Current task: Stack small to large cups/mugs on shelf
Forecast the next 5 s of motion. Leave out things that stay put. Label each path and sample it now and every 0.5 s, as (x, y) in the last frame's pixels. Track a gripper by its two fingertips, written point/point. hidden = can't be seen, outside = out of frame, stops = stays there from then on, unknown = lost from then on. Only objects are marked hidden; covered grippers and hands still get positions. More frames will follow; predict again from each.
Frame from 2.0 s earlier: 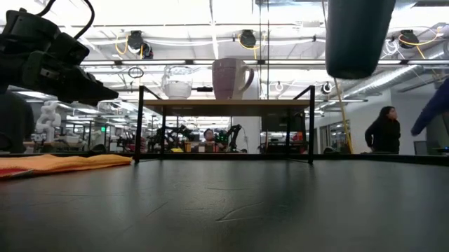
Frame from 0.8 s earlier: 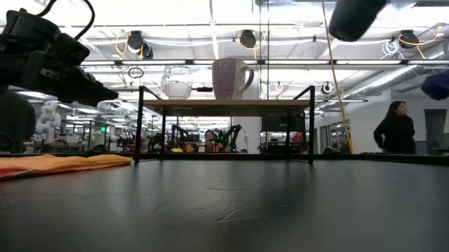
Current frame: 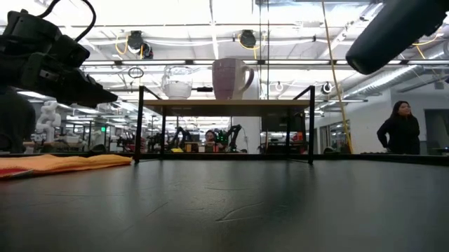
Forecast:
dark teal plastic cup: (396, 30) (387, 42) (387, 44) (385, 50) (384, 48) (384, 48) (384, 47) (377, 38) (353, 6) hidden hidden
left gripper: (117, 97)/(96, 105) (117, 97)/(96, 105) (117, 97)/(95, 106) (117, 97)/(95, 106) (117, 97)/(95, 106) (117, 97)/(96, 106) (116, 95)/(96, 105) (116, 93)/(96, 106) (119, 81)/(98, 99) (120, 78)/(99, 96) (120, 78)/(99, 96)
right gripper: (415, 15)/(419, 20) (407, 30)/(410, 34) (406, 32)/(410, 37) (405, 38)/(408, 42) (404, 36)/(408, 41) (404, 36)/(407, 40) (403, 35)/(407, 40) (397, 28)/(401, 32) (376, 4)/(378, 8) outside outside

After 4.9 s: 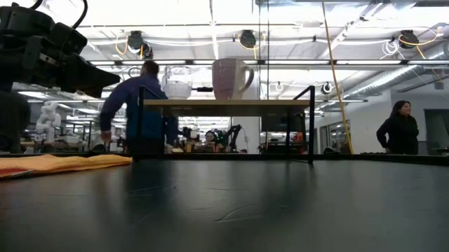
dark teal plastic cup: hidden (284, 5) (275, 25) (271, 46) (276, 54) (279, 60) (281, 59) (279, 62) (280, 66) (281, 70) (281, 72)
left gripper: (120, 78)/(99, 96) (120, 78)/(99, 96) (120, 80)/(99, 97) (119, 85)/(98, 100) (118, 87)/(97, 102) (117, 91)/(96, 104) stops
right gripper: outside outside (288, 15)/(291, 18) (283, 35)/(287, 37) (286, 40)/(290, 42) (289, 44)/(293, 46) (290, 43)/(294, 44) (288, 46)/(292, 47) (289, 49)/(293, 51) (290, 53)/(293, 55) (289, 55)/(293, 57)

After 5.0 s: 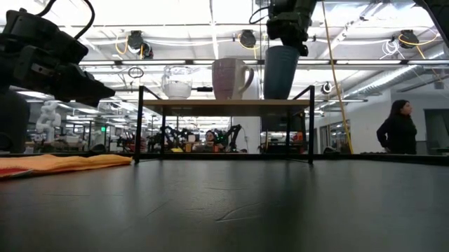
right gripper: (289, 55)/(293, 57) (287, 57)/(290, 57) (288, 57)/(291, 57) (289, 57)/(292, 57) (286, 57)/(289, 57) (283, 57)/(287, 57) (282, 56)/(286, 57) (282, 56)/(286, 57) (280, 55)/(287, 57) (279, 51)/(289, 49) (295, 37)/(307, 36)

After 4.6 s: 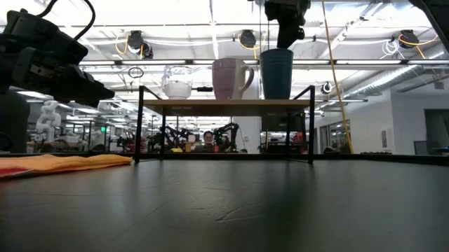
left gripper: (114, 94)/(95, 106) (115, 93)/(95, 105) (115, 91)/(96, 104) (116, 90)/(96, 104) (116, 86)/(98, 100) (116, 81)/(99, 97) (117, 76)/(100, 93) (118, 70)/(102, 89) (119, 68)/(102, 87) (121, 73)/(102, 88) (116, 60)/(103, 81)
right gripper: (279, 50)/(289, 47) (299, 34)/(312, 33) (319, 18)/(334, 19) (340, 1)/(356, 5) (353, 15)/(372, 23) (367, 29)/(388, 42) (356, 34)/(378, 53) (345, 39)/(367, 64) (338, 47)/(360, 75) (337, 61)/(356, 86) (346, 43)/(354, 78)

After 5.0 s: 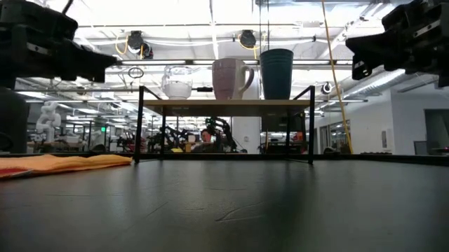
left gripper: (116, 60)/(103, 81) (119, 64)/(102, 82) (121, 68)/(100, 84) (122, 70)/(100, 85) (122, 72)/(100, 87) (121, 74)/(100, 88) (120, 78)/(99, 91) (120, 85)/(98, 95) stops
right gripper: (346, 43)/(354, 78) (353, 46)/(357, 77) (359, 49)/(360, 75) (362, 48)/(362, 75) (362, 44)/(364, 75) (361, 43)/(365, 77) (362, 49)/(366, 81) (363, 65)/(368, 92) stops

